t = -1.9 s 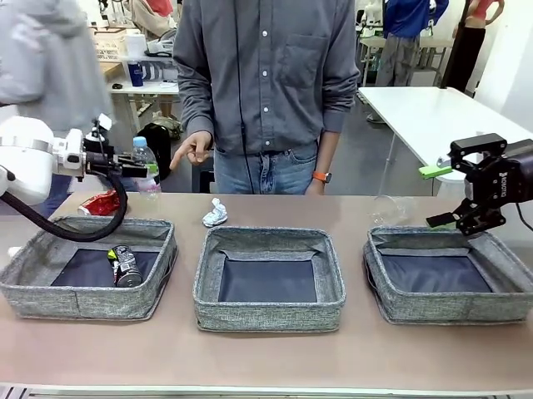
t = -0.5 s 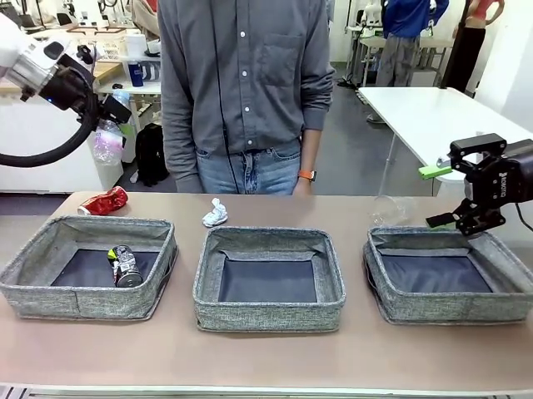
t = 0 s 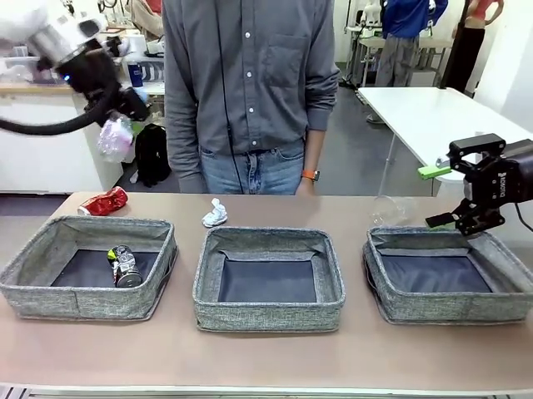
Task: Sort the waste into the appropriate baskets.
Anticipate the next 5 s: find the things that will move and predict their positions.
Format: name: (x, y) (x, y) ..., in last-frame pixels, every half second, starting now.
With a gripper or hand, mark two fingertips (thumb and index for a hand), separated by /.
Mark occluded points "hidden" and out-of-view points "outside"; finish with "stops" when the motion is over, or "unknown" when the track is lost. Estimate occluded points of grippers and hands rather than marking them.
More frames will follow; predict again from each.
clear plastic bottle with blue cap: (122, 126) (194, 120) (220, 81) (232, 58) (234, 55) (234, 56) (234, 56) (234, 56) (234, 56) (246, 59) (286, 87)
hand on the left: (201, 205)/(193, 214) (215, 205)/(208, 214) (220, 204)/(214, 214) (219, 204)/(213, 214) stops
hand on the right: (296, 203)/(302, 213) (306, 203)/(313, 213) (310, 203)/(317, 213) (309, 204)/(315, 214) (306, 204)/(313, 214) (305, 204)/(311, 214) (305, 203)/(311, 213) (317, 167)/(313, 179) (362, 181)/(396, 199) (368, 187)/(404, 207) (370, 187)/(406, 206)
robot's left gripper: (144, 139)/(140, 140) (212, 135)/(205, 136) (241, 104)/(234, 104) (257, 79)/(249, 80) (257, 81)/(250, 81) (257, 81)/(250, 82) (257, 81)/(250, 82) (257, 81)/(250, 82) (257, 81)/(250, 82) (257, 81)/(250, 82) (335, 99)/(326, 102)
robot's right gripper: (429, 223)/(421, 174) (429, 223)/(421, 174) (430, 223)/(421, 174) (430, 223)/(421, 174) (430, 223)/(421, 174) (430, 223)/(421, 174) (430, 223)/(421, 174) (430, 223)/(421, 174) (430, 223)/(421, 174) (430, 223)/(421, 174) (458, 230)/(448, 183)

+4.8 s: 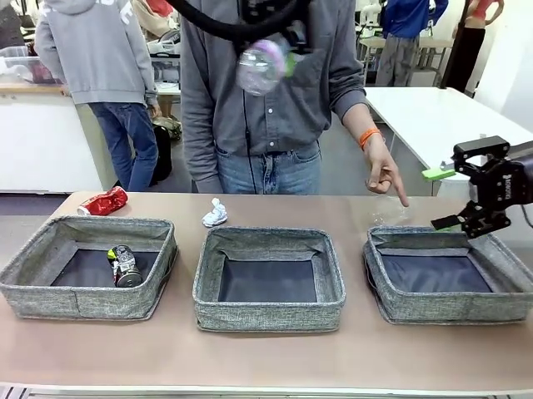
clear plastic bottle with blue cap: (265, 64) (317, 122) (369, 179) (413, 226) (425, 228) (442, 235) (462, 243) (486, 258) (484, 281) stops
hand on the right: (371, 187)/(407, 206) (370, 187)/(405, 206) (369, 188)/(402, 206) (368, 188)/(400, 205) (370, 188)/(402, 205) (369, 187)/(403, 204) (368, 186)/(402, 202) (363, 184)/(394, 200) (342, 183)/(373, 200) (301, 192)/(315, 202) (296, 198)/(305, 207)
robot's left gripper: (283, 87)/(275, 88) (387, 148)/(378, 151) (417, 216)/(409, 218) (428, 229)/(421, 230) (441, 230)/(426, 231) (457, 224)/(414, 226) (461, 222)/(413, 224) (466, 213)/(417, 216) (461, 174)/(409, 181) (386, 143)/(338, 155) (302, 166)/(258, 188)
robot's right gripper: (433, 224)/(425, 176) outside/(526, 177) outside outside outside outside outside outside outside (499, 208)/(481, 163) (453, 205)/(432, 163)

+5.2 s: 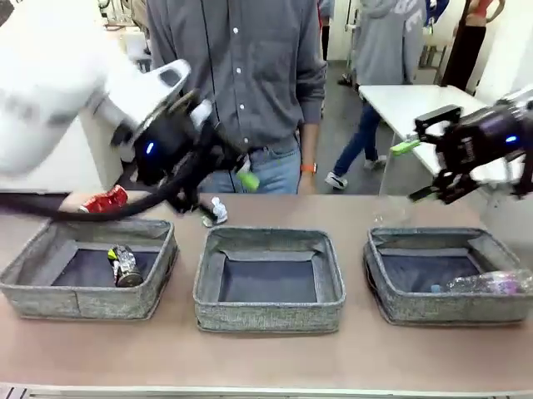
hand on the right: (298, 200)/(306, 209) (299, 200)/(306, 210) (302, 201)/(309, 211) (311, 201)/(317, 211) (313, 200)/(319, 210) (313, 187)/(313, 194) (336, 168)/(358, 181) (345, 167)/(375, 182) stops
robot's left gripper: (264, 183)/(227, 211) (204, 183)/(188, 227) (190, 162)/(193, 210) stops
robot's right gripper: (420, 201)/(400, 157) (356, 181)/(349, 127) (326, 191)/(320, 141) (327, 195)/(320, 144) (327, 195)/(320, 144) (327, 195)/(320, 144) (327, 195)/(320, 144) (327, 195)/(320, 144) (327, 195)/(320, 144) (355, 217)/(337, 182) (435, 238)/(436, 232)

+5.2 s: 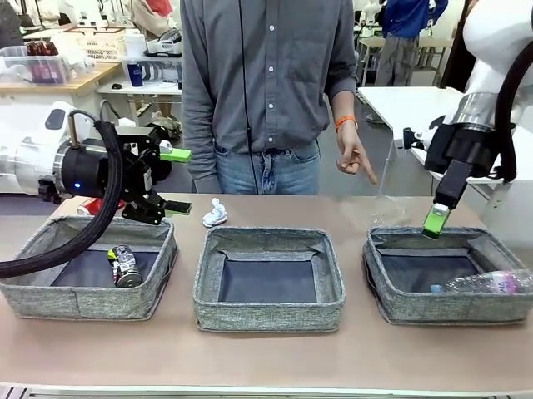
clear plastic cup: (392, 211) (392, 211) (392, 211) (392, 211) (392, 211) (389, 209) (387, 209) (387, 211) (389, 212) (392, 209) (394, 199)
hand on the right: (341, 165)/(376, 184) (341, 165)/(376, 183) (340, 165)/(374, 182) (341, 165)/(374, 183) (339, 165)/(373, 183) (338, 166)/(371, 184) (337, 167)/(370, 185) (336, 167)/(369, 184) (335, 166)/(368, 184) (334, 166)/(366, 185) (326, 172)/(353, 189)
robot's right gripper: (433, 238)/(433, 231) (429, 209)/(433, 215) (412, 197)/(428, 214) (411, 195)/(425, 211) (405, 174)/(412, 195) (395, 190)/(407, 210) (385, 202)/(399, 220) (385, 202)/(399, 220) (388, 213)/(399, 223) (394, 213)/(396, 216) (395, 207)/(397, 210)

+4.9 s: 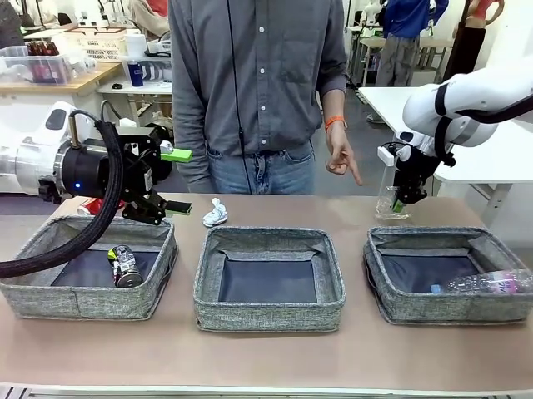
clear plastic cup: (394, 203) (397, 186) (421, 168) (419, 172) (403, 174) (365, 140) (323, 97) (312, 72) (310, 51) stops
hand on the right: (331, 167)/(361, 185) (308, 191)/(318, 202) (295, 197)/(302, 207) (299, 200)/(305, 210) (304, 200)/(310, 210) (307, 201)/(314, 211) (311, 203)/(317, 213) (311, 203)/(317, 213) (311, 204)/(316, 214) (309, 203)/(315, 213) (308, 199)/(314, 208)
robot's right gripper: (395, 208)/(397, 210) (397, 196)/(398, 199) (423, 170)/(422, 171) (419, 186)/(417, 186) (408, 186)/(406, 186) (339, 152)/(334, 152) (322, 118)/(314, 118) (314, 63)/(307, 62) stops

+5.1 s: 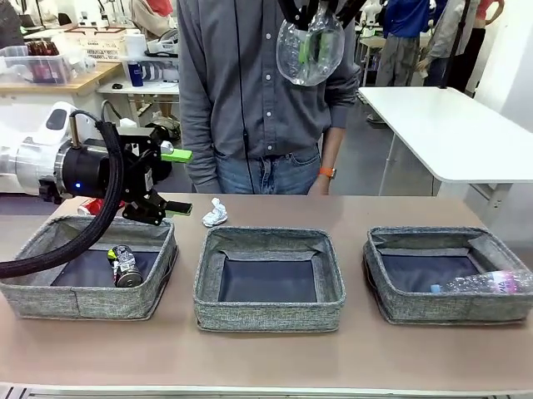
clear plastic cup: (311, 51) (311, 51) (311, 51) (348, 66) (386, 82) (418, 141) (436, 203) (443, 221) (445, 223) (430, 252) (421, 265)
hand on the right: (308, 198)/(314, 207) (326, 173)/(335, 180) (364, 184)/(396, 201) (363, 184)/(395, 202) (363, 184)/(394, 203) (363, 183)/(394, 203) (362, 182)/(393, 202) (361, 181)/(392, 201) (359, 181)/(391, 201) (355, 180)/(386, 199) (351, 179)/(381, 198)
robot's right gripper: (313, 62)/(306, 62) (313, 62)/(306, 62) (313, 62)/(306, 62) (313, 62)/(306, 62) (348, 72)/(341, 71) (425, 144)/(419, 144) (441, 223)/(434, 222) (446, 229)/(439, 228) (466, 227)/(428, 217) (467, 220)/(432, 209) (462, 207)/(414, 189)

